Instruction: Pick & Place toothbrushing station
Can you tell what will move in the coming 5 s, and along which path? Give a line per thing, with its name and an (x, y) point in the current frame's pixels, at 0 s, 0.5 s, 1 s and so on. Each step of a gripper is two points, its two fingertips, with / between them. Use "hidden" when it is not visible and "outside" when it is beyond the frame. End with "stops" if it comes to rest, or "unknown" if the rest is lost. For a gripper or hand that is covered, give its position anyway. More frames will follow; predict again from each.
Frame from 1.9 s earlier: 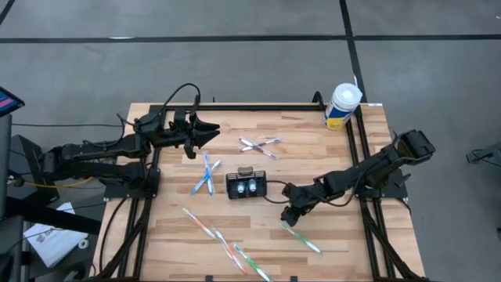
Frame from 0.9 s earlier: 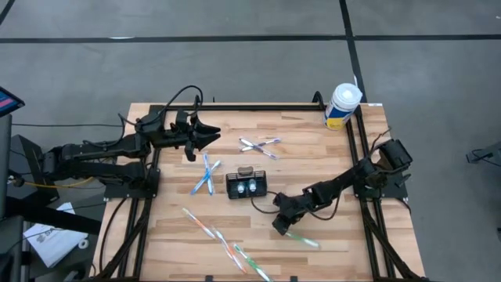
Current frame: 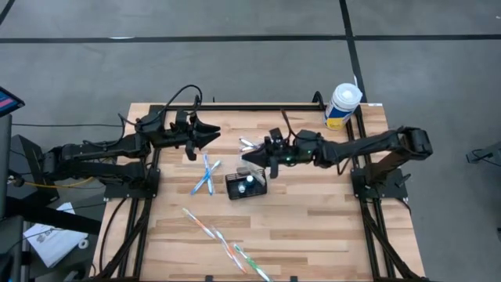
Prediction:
green toothbrush: (253, 171) (255, 143) (260, 150) (254, 152) (249, 155) (250, 159) (250, 162) (254, 164) (255, 169) stops
robot's left gripper: (220, 128)/(220, 133) (219, 124)/(220, 129) (217, 115)/(218, 120) stops
robot's right gripper: (242, 156)/(242, 156) (246, 133)/(246, 133) (251, 136)/(251, 136) (250, 140)/(250, 140) (246, 140)/(246, 140) (247, 145)/(247, 145) (247, 150)/(247, 150) (246, 153)/(246, 153) (243, 160)/(243, 160) (243, 159)/(243, 159) (253, 159)/(253, 159)

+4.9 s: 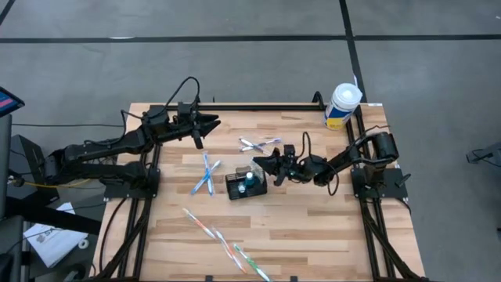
robot's left gripper: (219, 116)/(221, 121) (219, 117)/(221, 121) (219, 117)/(221, 121) (219, 117)/(221, 121) (219, 117)/(221, 121) (218, 116)/(220, 121) (216, 108)/(217, 113) (195, 98)/(193, 104) (195, 99)/(192, 105) (213, 115)/(212, 118) (212, 124)/(211, 130)
robot's right gripper: (253, 158)/(253, 158) (253, 156)/(253, 155) (258, 155)/(255, 150) (257, 155)/(255, 151) (254, 158)/(254, 154) (270, 133)/(266, 127) (262, 123)/(266, 114) (260, 138)/(263, 129) (267, 192)/(265, 185) (269, 228)/(267, 221) (237, 258)/(241, 254)

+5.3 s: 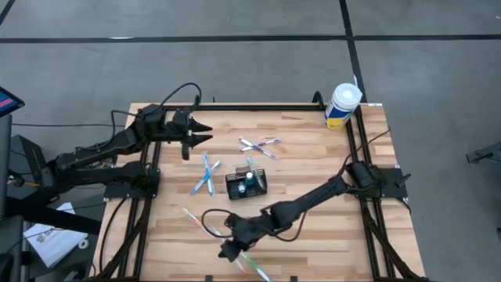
green toothbrush: (252, 263) (252, 263) (252, 263) (252, 263) (252, 264) (253, 266) (240, 251) (241, 178) (254, 153) (259, 149) (254, 154)
robot's left gripper: (213, 129)/(213, 136) (213, 129)/(213, 136) (213, 129)/(213, 136) (213, 130)/(213, 136) (213, 130)/(213, 136) (215, 131)/(215, 137) (216, 128)/(216, 134) (213, 116)/(213, 122) (205, 102)/(205, 105) (208, 104)/(208, 106) (211, 105)/(211, 107)
robot's right gripper: (220, 257)/(224, 253) (233, 249)/(239, 244) (233, 243)/(239, 238) (225, 241)/(231, 237) (228, 245)/(234, 240) (233, 251)/(237, 248) (217, 238)/(217, 238) (216, 157)/(216, 157) (254, 124)/(254, 124) (257, 135)/(257, 135) (250, 135)/(250, 135)

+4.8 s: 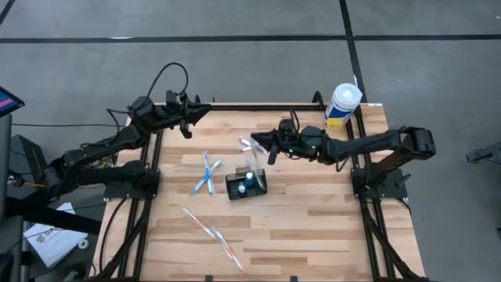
green toothbrush: (254, 153) (254, 156) (254, 160) (255, 163) (257, 163) (257, 162) (262, 168) stops
robot's left gripper: (211, 105)/(211, 107) (210, 103)/(210, 105) (210, 103)/(210, 104) (211, 106)/(211, 108) (218, 110)/(219, 111) (219, 109)/(220, 111) (219, 109)/(220, 110) (219, 109)/(220, 110) (219, 108)/(220, 110) (214, 96)/(214, 99) (211, 91)/(211, 91)
robot's right gripper: (251, 135)/(251, 135) (250, 139)/(250, 139) (249, 144)/(249, 144) (250, 146)/(250, 146) (257, 146)/(257, 146) (256, 147)/(256, 147) (263, 153)/(263, 153) (261, 156)/(261, 156) (261, 150)/(261, 144) (264, 125)/(264, 120) (260, 122)/(259, 120)

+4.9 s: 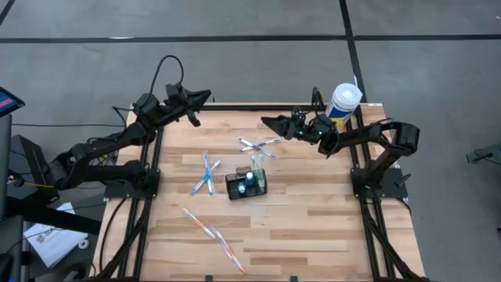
robot's left gripper: (210, 91)/(211, 92) (212, 94)/(212, 94) (219, 99)/(219, 100) (219, 101)/(219, 101) (212, 92)/(212, 92) (215, 99)/(215, 99) (216, 101)/(216, 101) (222, 108)/(222, 108) (225, 111)/(225, 111) (219, 96)/(219, 96) (214, 91)/(214, 91)
robot's right gripper: (262, 121)/(260, 119) (256, 122)/(253, 120) (245, 103)/(245, 98) (243, 91)/(244, 84) (258, 110)/(260, 103) (270, 130)/(272, 125) (277, 138)/(280, 133) (272, 156)/(275, 152) (273, 169)/(277, 165) (273, 159)/(277, 156) (275, 167)/(278, 165)

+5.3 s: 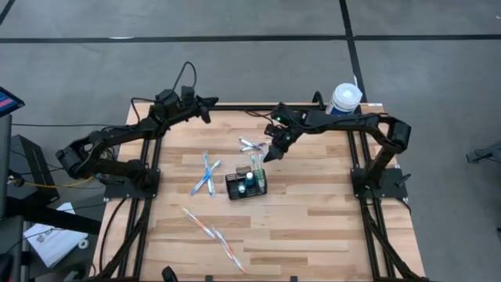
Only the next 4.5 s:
blue toothbrush: (208, 173) (208, 173) (208, 173) (208, 173) (208, 173) (211, 159) (213, 145) (216, 131) (221, 131) (227, 143)
blue toothbrush: (205, 178) (205, 178) (205, 178) (205, 178) (205, 178) (208, 169) (212, 161) (216, 161) (219, 168) (219, 168)
robot's left gripper: (219, 99)/(219, 99) (222, 108)/(222, 108) (214, 134)/(214, 134) (204, 150)/(210, 149) (201, 155)/(208, 154) (204, 161)/(209, 161) (215, 140)/(215, 140) (216, 115)/(216, 115) (220, 121)/(220, 121) (225, 132)/(225, 132)
robot's right gripper: (263, 161)/(265, 159) (268, 159)/(270, 156) (268, 169)/(270, 166) (267, 171)/(268, 168) (267, 169)/(267, 166) (266, 168)/(266, 166) (265, 167)/(265, 165) (263, 162)/(263, 159) (260, 155)/(260, 153) (261, 109)/(261, 106)

